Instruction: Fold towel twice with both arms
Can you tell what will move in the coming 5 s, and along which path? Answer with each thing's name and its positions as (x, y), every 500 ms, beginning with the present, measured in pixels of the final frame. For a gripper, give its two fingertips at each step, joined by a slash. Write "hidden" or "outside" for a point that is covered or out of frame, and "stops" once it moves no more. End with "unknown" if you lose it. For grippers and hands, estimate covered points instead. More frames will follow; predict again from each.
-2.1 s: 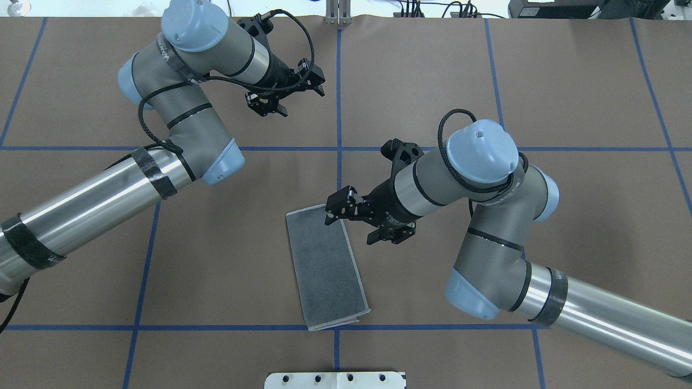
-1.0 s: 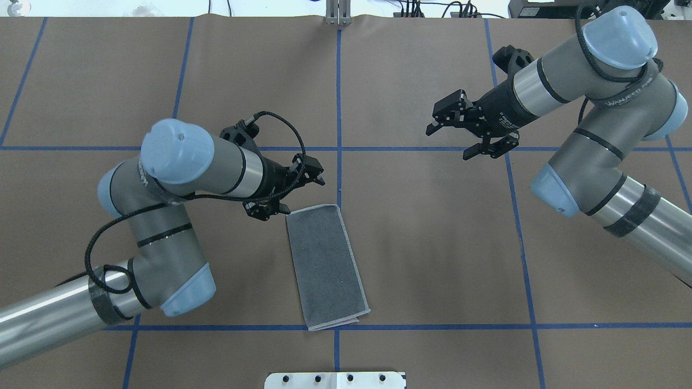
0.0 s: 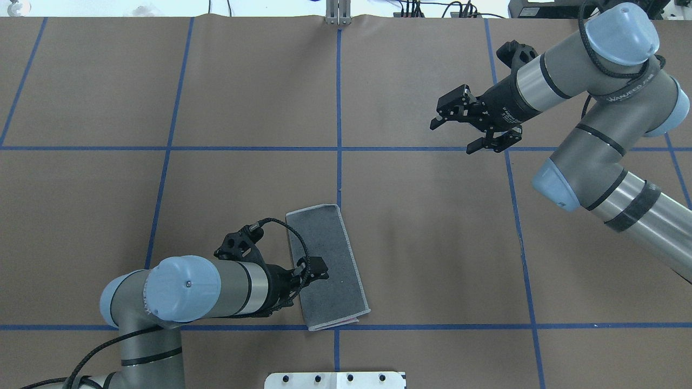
gray towel with pink inner side: (327, 266) (327, 266) (327, 266) (327, 266) (327, 266) (327, 266) (327, 266) (325, 260) (322, 252) (321, 238) (320, 228)
robot's left gripper: (294, 300)/(327, 274) (299, 325)/(332, 301) (303, 336)/(334, 314) (305, 336)/(333, 316) (308, 333)/(332, 316) (311, 330)/(330, 317) (315, 325)/(327, 316) (323, 318)/(324, 317) (317, 294)/(318, 294) (314, 260)/(315, 260) (321, 243)/(322, 242)

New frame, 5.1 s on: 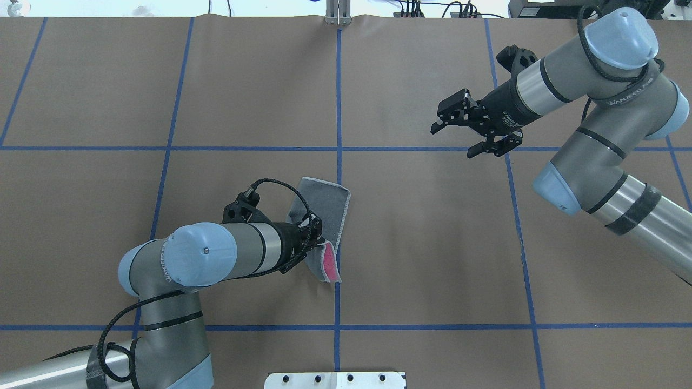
gray towel with pink inner side: (320, 227) (321, 217) (321, 212) (321, 208) (320, 204) (318, 200) (317, 196) (318, 192) (318, 189) stops
robot's left gripper: (321, 240)/(322, 239) (319, 218)/(319, 217) (319, 206)/(320, 205) (323, 194)/(323, 193) (319, 187)/(319, 186) (314, 180)/(314, 179) (309, 176)/(310, 175) (317, 170)/(317, 169) (320, 166)/(320, 166) (322, 163)/(322, 161) (329, 169)/(331, 145)

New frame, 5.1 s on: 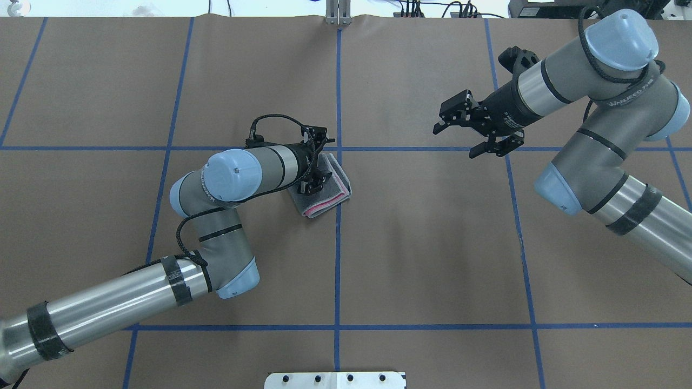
robot's left gripper: (330, 170)/(332, 142) (330, 164)/(333, 126) (323, 158)/(325, 120) (317, 157)/(320, 120) (313, 138)/(315, 100) (283, 88)/(289, 46) (203, 67)/(228, 34) (66, 75)/(108, 69) outside/(17, 98) outside outside
robot's right gripper: (436, 132)/(469, 154) (436, 132)/(469, 154) (436, 132)/(469, 154) (436, 132)/(469, 154) (436, 132)/(469, 154) (440, 129)/(473, 148) (472, 114)/(506, 127) (503, 103)/(539, 111) (623, 88)/(669, 81) outside outside

